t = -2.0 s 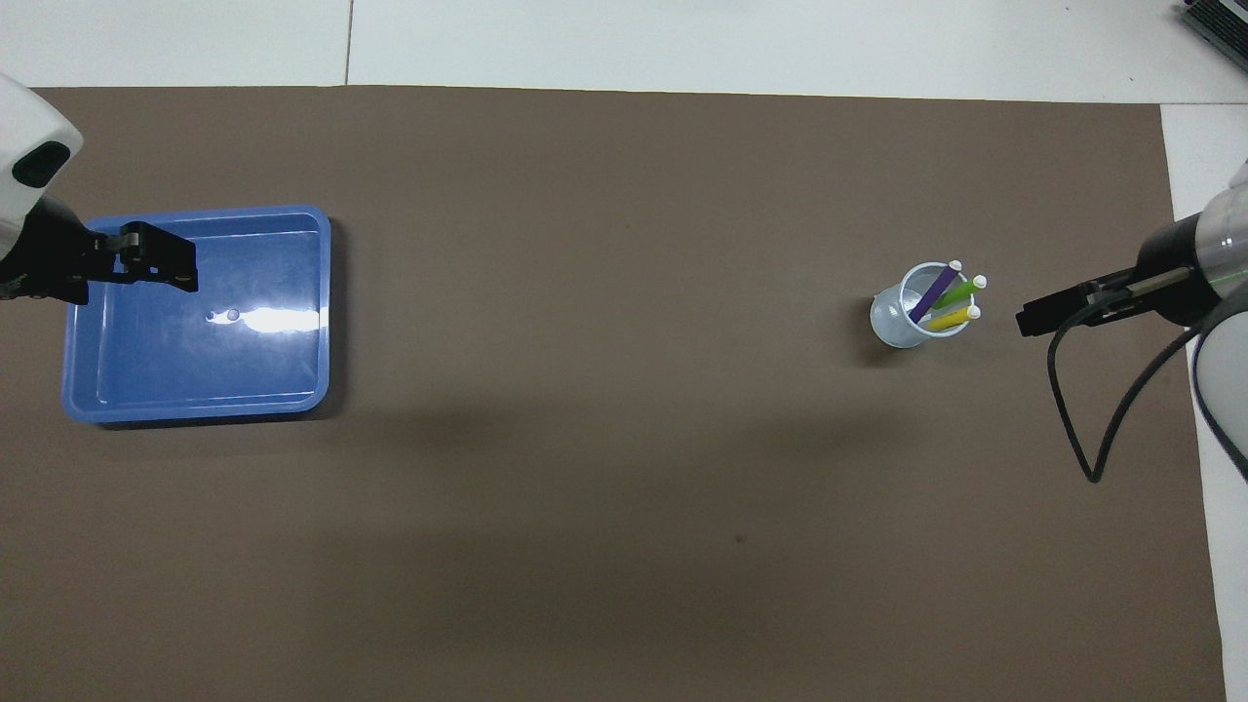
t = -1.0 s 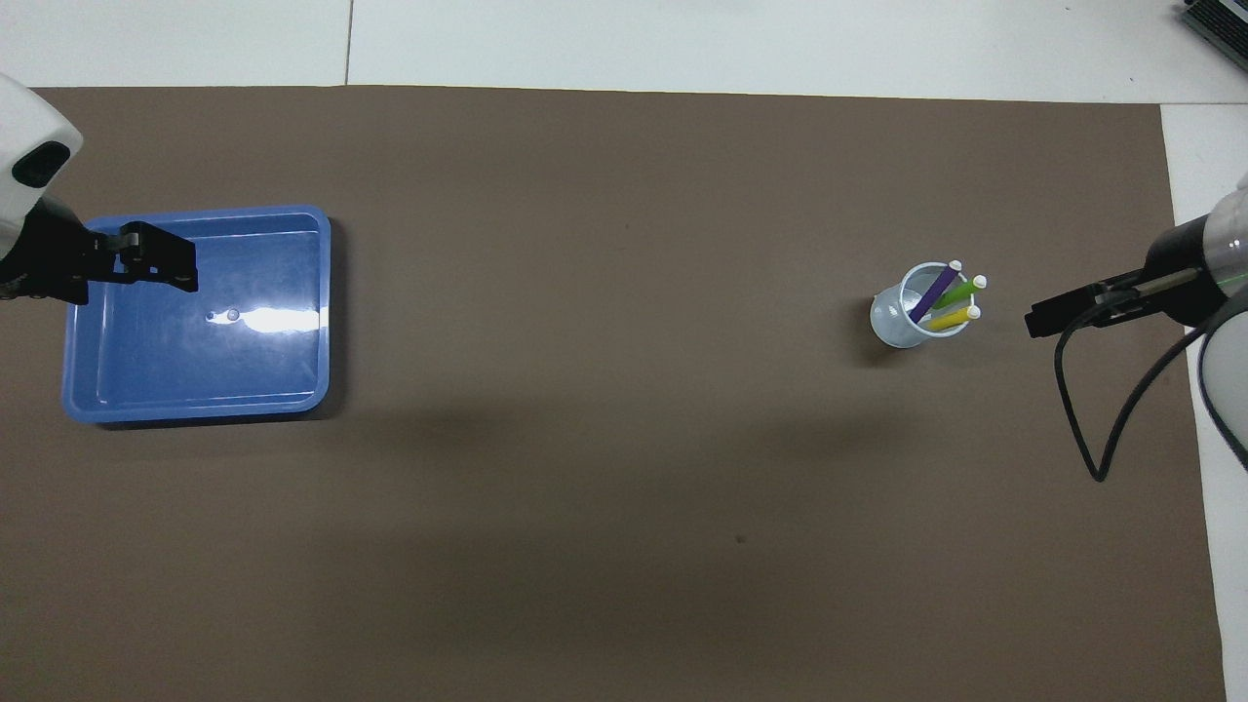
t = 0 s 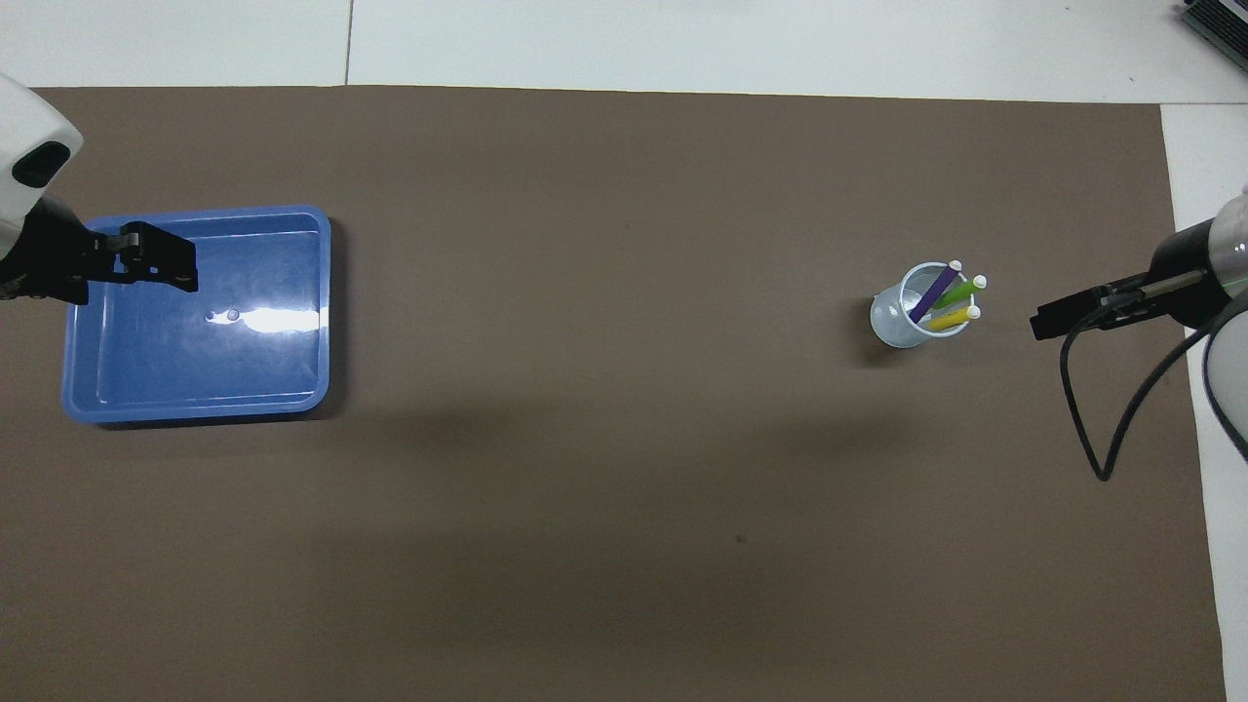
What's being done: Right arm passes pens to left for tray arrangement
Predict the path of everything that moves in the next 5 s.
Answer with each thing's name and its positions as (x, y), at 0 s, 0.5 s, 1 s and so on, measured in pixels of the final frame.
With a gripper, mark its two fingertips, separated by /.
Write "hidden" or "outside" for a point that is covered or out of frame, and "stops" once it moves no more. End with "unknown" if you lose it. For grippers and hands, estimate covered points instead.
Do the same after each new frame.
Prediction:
robot's right gripper: (1128, 308)/(1039, 328) (1128, 307)/(1039, 326) (1126, 304)/(1037, 323) (1122, 286)/(1034, 305) (1071, 261)/(993, 280) (1017, 257)/(949, 275) (987, 272)/(945, 284) (966, 278)/(934, 287) stops

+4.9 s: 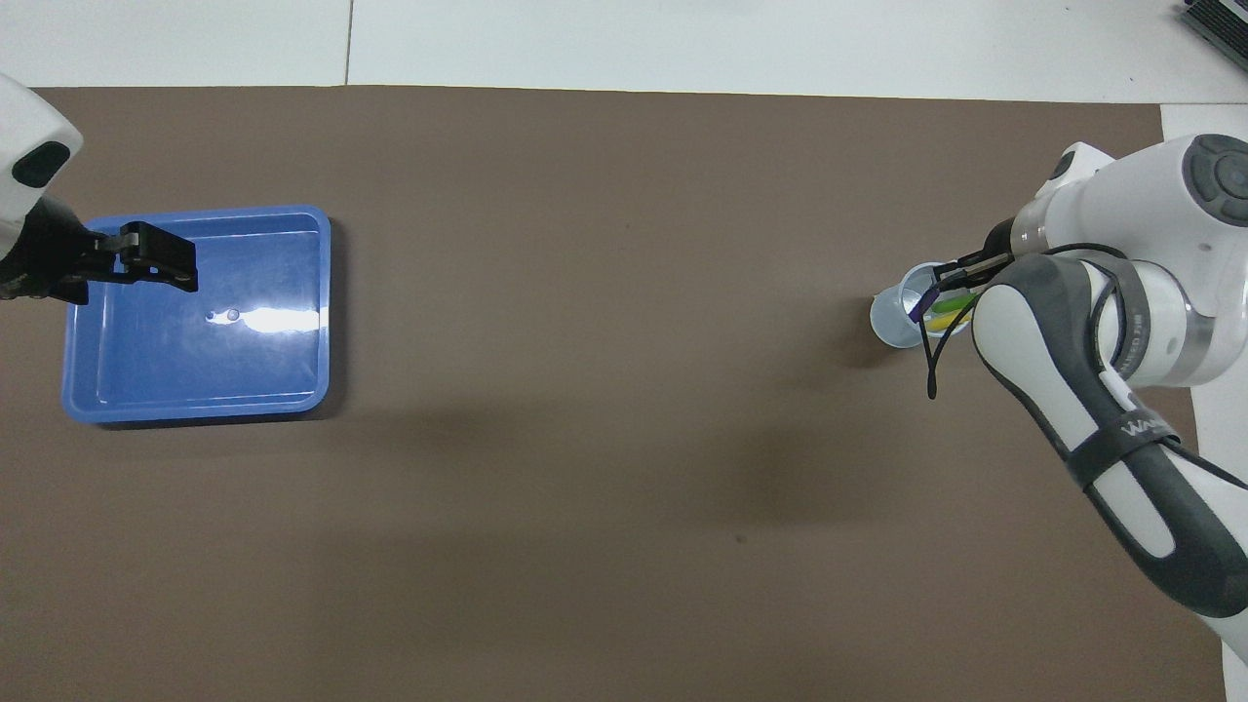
purple pen: (930, 296) (930, 296) (930, 296) (928, 298) (930, 293) (928, 297) (926, 298) (927, 298) (931, 297) (951, 293) (979, 293)
robot's right gripper: (960, 276)/(936, 283) (954, 278)/(940, 282) (952, 277)/(942, 280) (968, 273)/(930, 283) (977, 255)/(938, 266) (961, 261)/(929, 270) (955, 267)/(932, 273) (951, 268)/(935, 272) (949, 266)/(936, 270) (965, 259)/(951, 263) (1007, 255)/(991, 260)

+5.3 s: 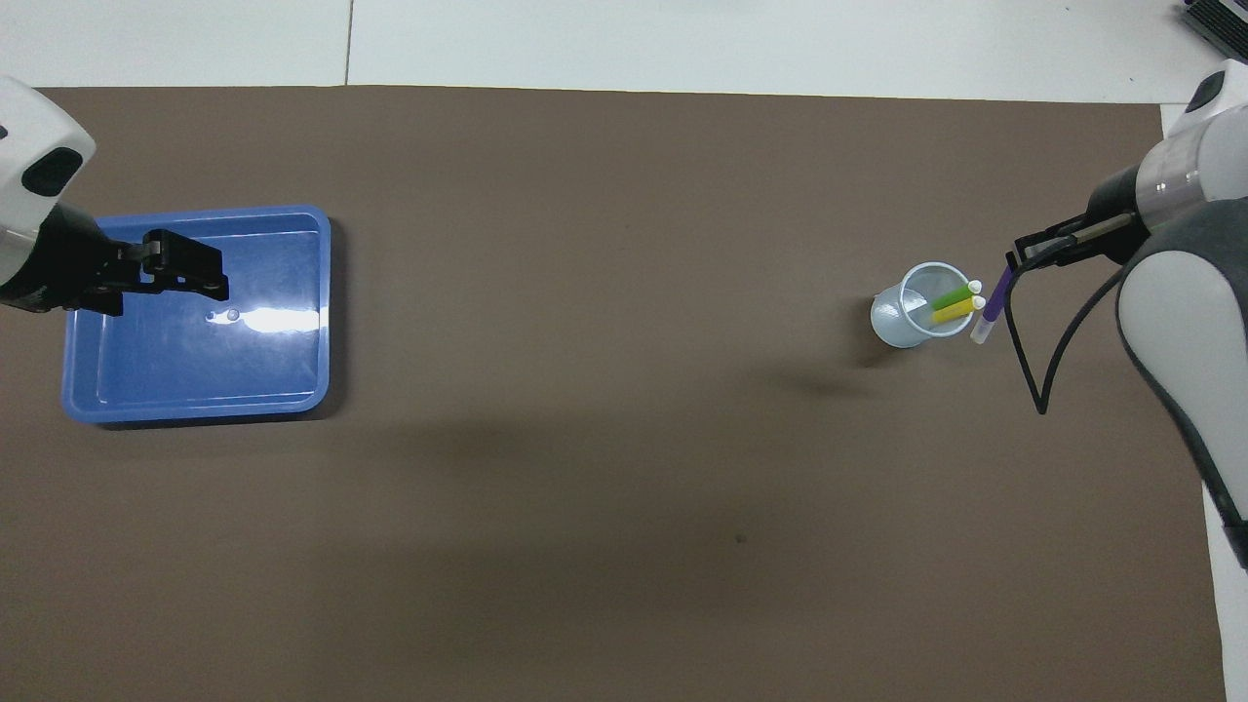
purple pen: (996, 300) (906, 316) (764, 333) (624, 326) (523, 323) (483, 323) (482, 324) (482, 322) (476, 330) (470, 339) (452, 350)
robot's left gripper: (218, 287)/(118, 303) (245, 306)/(166, 359) (299, 302)/(255, 395) (354, 278)/(333, 380) (408, 274)/(399, 375) (443, 269)/(441, 365) (470, 285)/(468, 363) (480, 309)/(479, 347) (476, 309)/(476, 333) (484, 323)/(483, 340) (479, 338)/(475, 355)
robot's right gripper: (1030, 257)/(1013, 262) (936, 271)/(918, 271) (810, 294)/(792, 290) (656, 303)/(640, 295) (560, 298)/(545, 286) (534, 302)/(519, 289) (534, 302)/(519, 290) (534, 303)/(519, 290) (529, 307)/(515, 295) (558, 313)/(505, 264) (632, 306)/(560, 242)

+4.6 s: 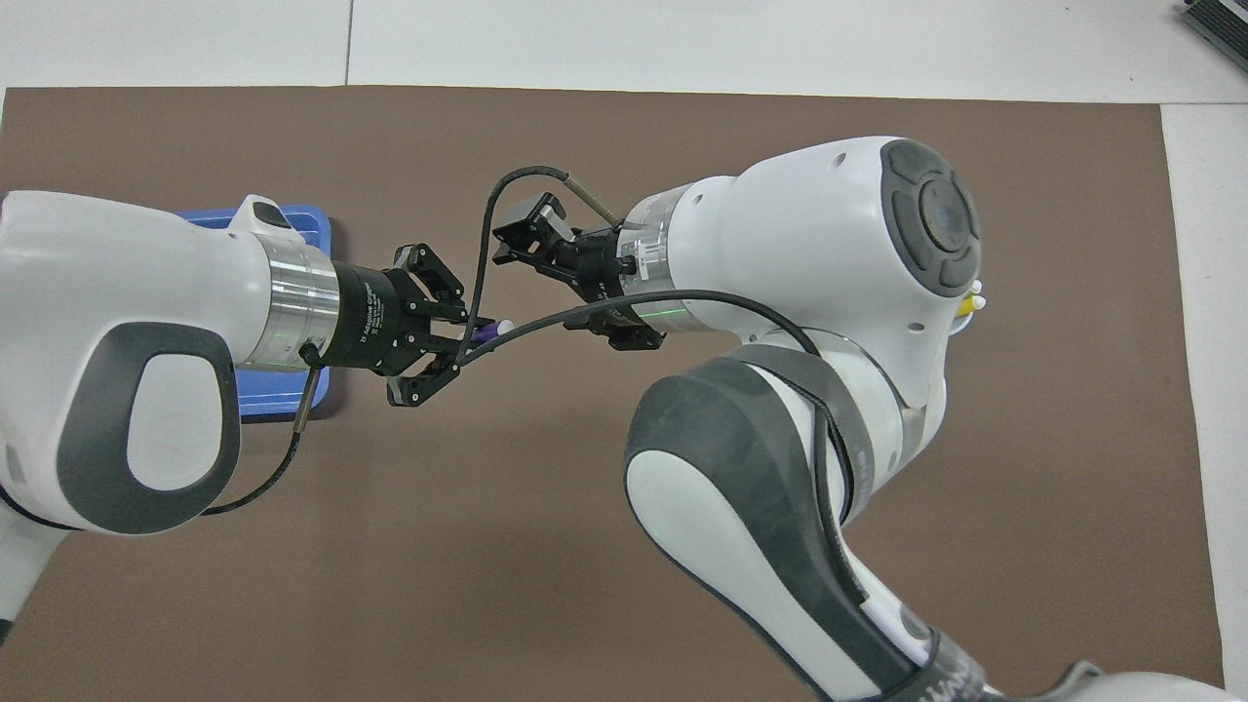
purple pen: (468, 339) (447, 353) (378, 364) (268, 353) (181, 327) (142, 310) (138, 304) stops
robot's left gripper: (484, 323)/(483, 341) (472, 342)/(467, 359) (391, 354)/(381, 366) (260, 337)/(245, 344) (187, 315)/(172, 319) (148, 298)/(134, 301) (137, 295)/(124, 296) (124, 293)/(111, 293) (130, 292)/(117, 293) stops
robot's right gripper: (569, 315)/(504, 254) (669, 300)/(594, 240) (874, 303)/(779, 284) (1049, 314)/(953, 321) (1061, 279)/(976, 303) (1021, 257)/(948, 282) (995, 260)/(942, 280) (980, 271)/(941, 285) (973, 278)/(945, 288) stops

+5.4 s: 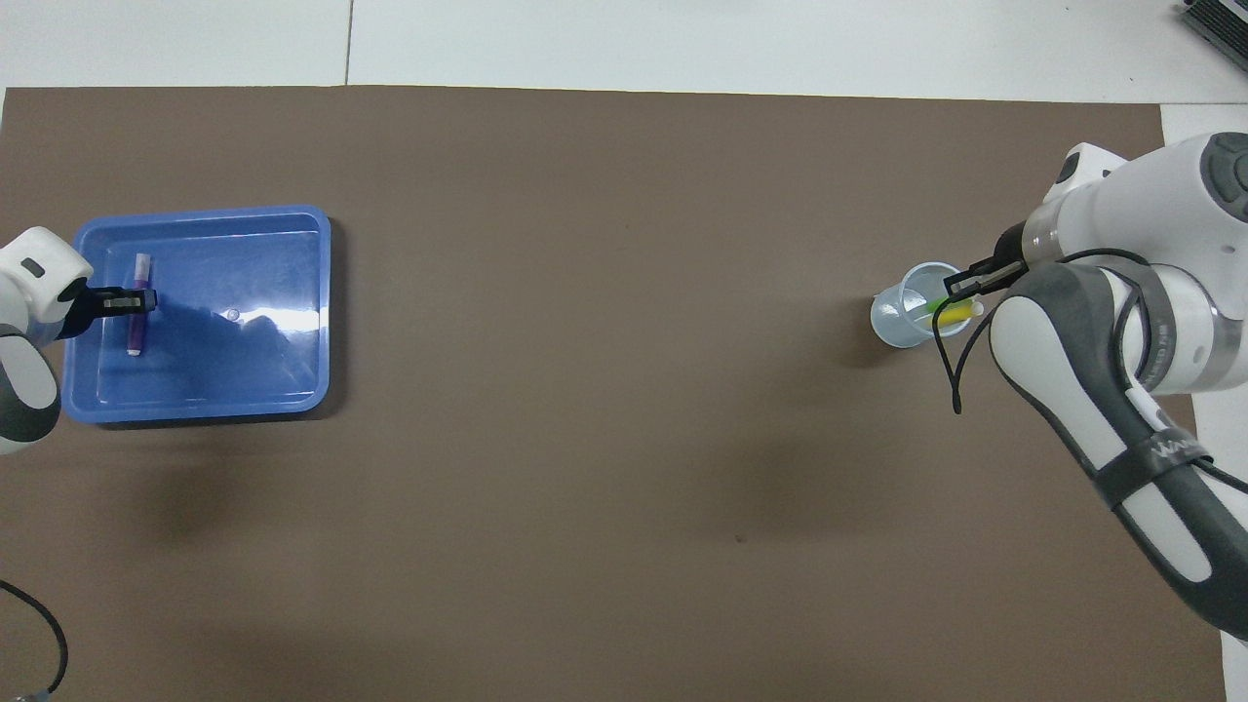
green pen: (940, 304) (948, 299) (978, 291) (1012, 287) (852, 287) (702, 277) (622, 280) (549, 287) (510, 287) stops
robot's left gripper: (146, 295)/(114, 296) (155, 283)/(84, 283) (158, 262)/(82, 261) (184, 260)/(103, 269) (231, 289)/(140, 303) (215, 321)/(119, 339) (262, 304)/(198, 369) (319, 306)/(258, 388) (330, 300)/(283, 394) (333, 263)/(333, 362) (388, 258)/(394, 354)
robot's right gripper: (963, 284)/(950, 289) (965, 281)/(952, 286) (1001, 266)/(987, 271) (1049, 259)/(1033, 265) (903, 263)/(888, 260) (730, 266)/(718, 254) (656, 272)/(645, 258) (586, 282)/(576, 266) (543, 287)/(533, 271) stops

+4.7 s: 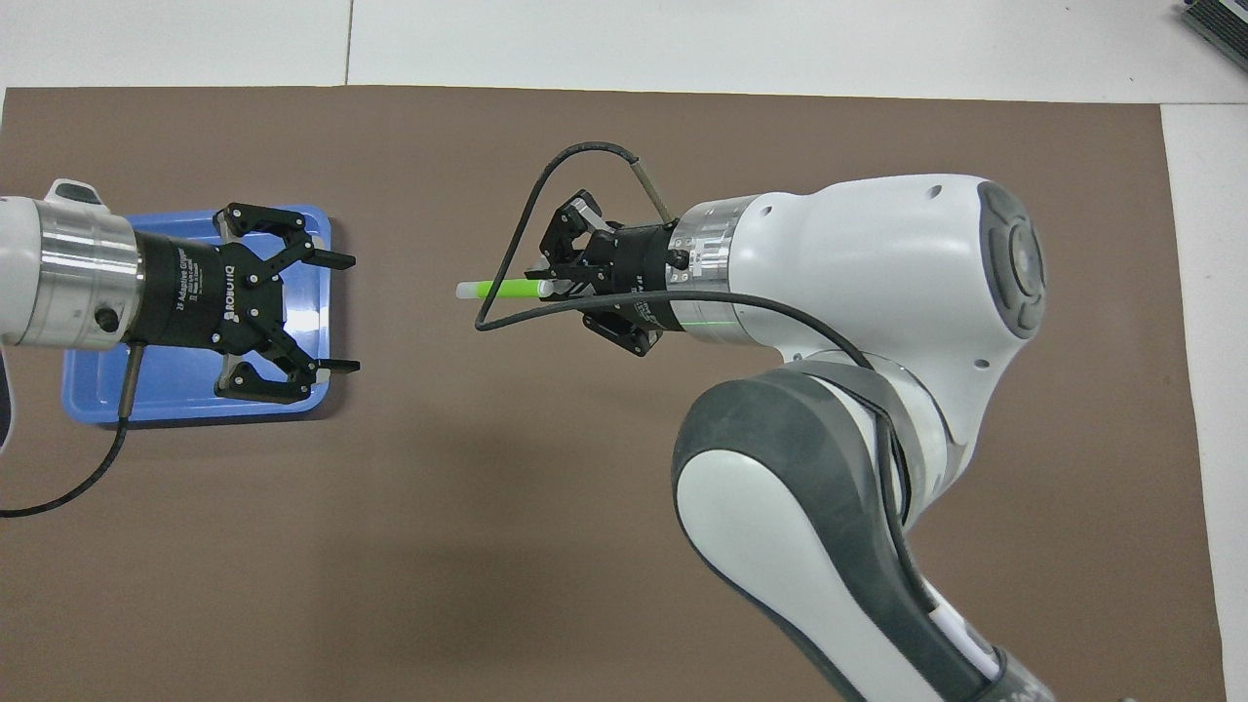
green pen: (503, 289) (505, 292) (505, 293) (495, 302) (493, 304) (495, 306) (477, 319) (444, 356) (380, 386) (282, 370) (205, 340)
robot's left gripper: (346, 264)/(350, 359) (428, 261)/(434, 357) (463, 255)/(470, 351) (485, 256)/(494, 338) (494, 277)/(499, 323) (497, 294)/(499, 313) (491, 297)/(493, 315) (451, 334)/(445, 350) (391, 367)/(380, 378) (282, 356)/(267, 360) (213, 331)/(198, 332)
robot's right gripper: (545, 288)/(535, 272) (546, 290)/(536, 274) (546, 290)/(536, 274) (535, 300)/(525, 285) (534, 302)/(524, 287) (535, 301)/(525, 285) (557, 315)/(522, 259) (691, 308)/(625, 240) (896, 293)/(813, 281) (1012, 300)/(934, 316) (1011, 313)/(949, 331)

